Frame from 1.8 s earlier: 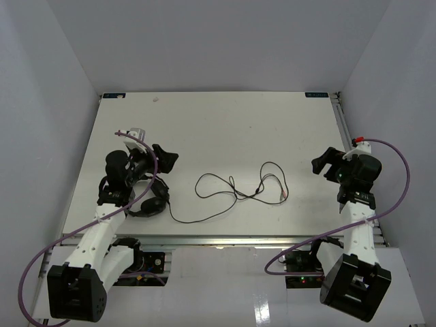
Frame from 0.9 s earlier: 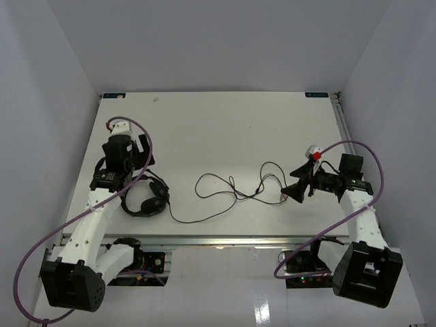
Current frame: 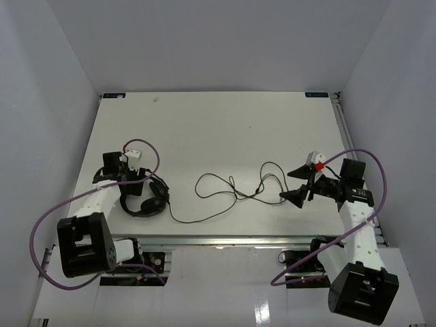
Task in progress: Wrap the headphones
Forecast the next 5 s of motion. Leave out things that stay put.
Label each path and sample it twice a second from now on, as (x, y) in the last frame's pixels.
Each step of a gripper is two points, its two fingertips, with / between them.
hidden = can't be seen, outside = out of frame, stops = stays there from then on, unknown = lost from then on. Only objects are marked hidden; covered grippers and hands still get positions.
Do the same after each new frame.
black wired headphones: (146, 196) (146, 196) (157, 188) (194, 159) (206, 137) (202, 118) (200, 106) (196, 104) (185, 113) (179, 124) (177, 126)
robot's left gripper: (122, 186)/(139, 190) (127, 185)/(135, 187) (134, 182)/(137, 183) (172, 150)/(174, 150) (185, 139)/(188, 138) (181, 124)/(183, 123) (163, 102)/(165, 101) (168, 114)/(171, 113) (153, 108)/(156, 107) (149, 130)/(152, 129) (151, 131)/(154, 130)
robot's right gripper: (279, 193)/(287, 174) (279, 193)/(287, 174) (279, 192)/(287, 174) (253, 186)/(256, 168) (229, 175)/(229, 157) (223, 207)/(217, 196) (224, 194)/(224, 189) (254, 175)/(255, 169) (236, 192)/(235, 188) (237, 181)/(234, 174) (237, 189)/(233, 181)

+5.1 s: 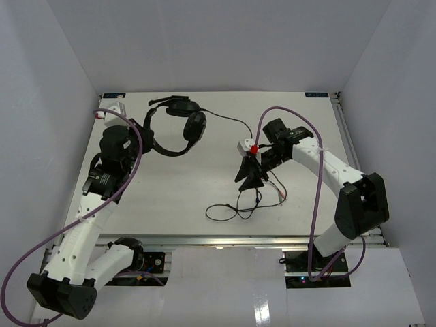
black wired headphones: (176, 125) (169, 130) (181, 136) (182, 134) (183, 123) (180, 97) (168, 68) (183, 68) (210, 123) (226, 152) (235, 172)
robot's left gripper: (148, 132)/(151, 131) (141, 138)/(144, 137) (155, 137)/(158, 136) (156, 135)/(159, 135) (156, 123)/(158, 122) (157, 107)/(159, 106) (142, 76)/(144, 74) (143, 70)/(146, 69) (186, 114)/(188, 114) (202, 143)/(204, 144) (215, 154)/(217, 156)
robot's right gripper: (238, 190)/(234, 181) (244, 179)/(241, 171) (240, 176)/(239, 168) (239, 177)/(236, 162) (221, 186)/(215, 163) (218, 197)/(213, 185) (219, 198)/(217, 193) (220, 161)/(220, 161) (261, 132)/(261, 132) (259, 112)/(259, 112) (252, 108)/(252, 108)

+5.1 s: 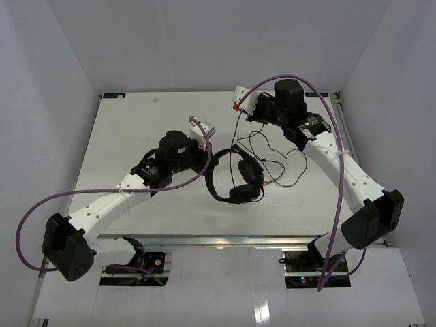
black wired headphones: (236, 175) (237, 177) (238, 166) (249, 128) (239, 73) (214, 27) (187, 34) (176, 65) (190, 97) (207, 129) (220, 134)
robot's left gripper: (216, 159)/(218, 161) (218, 162)/(220, 163) (215, 153)/(217, 155) (224, 114)/(227, 116) (214, 78)/(218, 78) (172, 9)/(176, 8) (150, 33)/(154, 32) (141, 63)/(144, 62) (158, 121)/(161, 121) (182, 129)/(185, 129) (196, 133)/(199, 134)
robot's right gripper: (248, 105)/(248, 105) (242, 113)/(242, 113) (247, 126)/(247, 126) (227, 142)/(227, 141) (212, 162)/(211, 159) (221, 185)/(220, 182) (223, 185)/(223, 184) (235, 173)/(235, 173) (247, 127)/(247, 127) (242, 124)/(242, 124) (231, 122)/(231, 121)

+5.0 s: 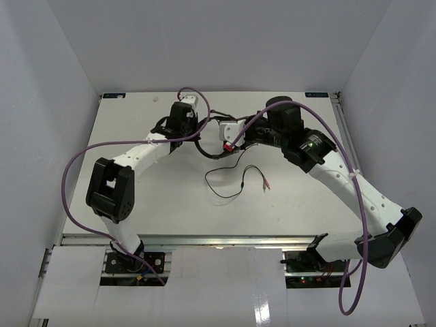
black wired headphones: (219, 136) (222, 114) (223, 131) (225, 148) (233, 164) (238, 173) (241, 168) (244, 148) (247, 118) (252, 83) (239, 61)
robot's left gripper: (196, 133)/(199, 133) (198, 117)/(200, 116) (199, 132)/(201, 132) (204, 151)/(207, 151) (213, 152)/(215, 153) (219, 161)/(221, 162) (219, 156)/(221, 158) (222, 128)/(224, 130) (222, 102)/(225, 103) (224, 78)/(227, 79) (205, 50)/(208, 51)
robot's right gripper: (231, 122)/(231, 121) (233, 134)/(233, 133) (234, 121)/(234, 121) (232, 114)/(232, 114) (232, 117)/(232, 117) (237, 113)/(237, 113) (251, 117)/(251, 117) (241, 137)/(241, 137) (233, 148)/(233, 148) (230, 160)/(229, 159) (230, 172)/(229, 170)

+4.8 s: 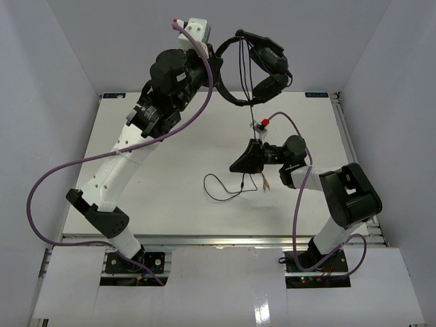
black wired headphones: (253, 69) (223, 51) (217, 58) (217, 97) (221, 139) (232, 164) (239, 169) (241, 163) (247, 130) (256, 87) (228, 44)
robot's left gripper: (218, 58)/(222, 59) (189, 45)/(193, 45) (181, 50)/(184, 50) (177, 93)/(180, 93) (198, 128)/(201, 129) (208, 150)/(211, 151) (218, 156)/(220, 157) (220, 153)/(223, 154) (221, 129)/(224, 130) (229, 75)/(232, 77) (195, 30)/(199, 30)
robot's right gripper: (230, 168)/(229, 167) (228, 175)/(227, 174) (222, 176)/(222, 176) (229, 152)/(230, 152) (246, 126)/(246, 126) (252, 112)/(252, 112) (235, 112)/(235, 112) (240, 118)/(240, 117) (238, 134)/(239, 133) (221, 157)/(220, 156) (220, 186)/(219, 183)

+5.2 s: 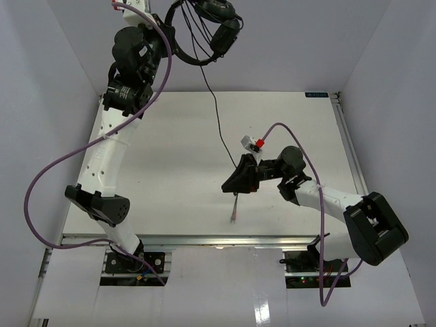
black wired headphones: (206, 27) (191, 48) (181, 74) (182, 85) (212, 133) (225, 155) (227, 164) (229, 172) (232, 175) (235, 169) (240, 138)
robot's left gripper: (170, 28)/(174, 27) (155, 56)/(158, 55) (148, 65)/(151, 64) (149, 83)/(152, 82) (190, 132)/(192, 132) (204, 149)/(206, 149) (207, 150)/(210, 151) (211, 156)/(213, 158) (215, 159)/(217, 160) (218, 150)/(220, 152) (219, 123)/(222, 125)
robot's right gripper: (222, 189)/(221, 187) (222, 180)/(222, 180) (230, 181)/(230, 181) (233, 158)/(233, 158) (238, 132)/(238, 132) (243, 114)/(243, 114) (245, 112)/(245, 110) (241, 113)/(241, 111) (238, 114)/(238, 114) (243, 117)/(243, 117) (240, 135)/(240, 135)

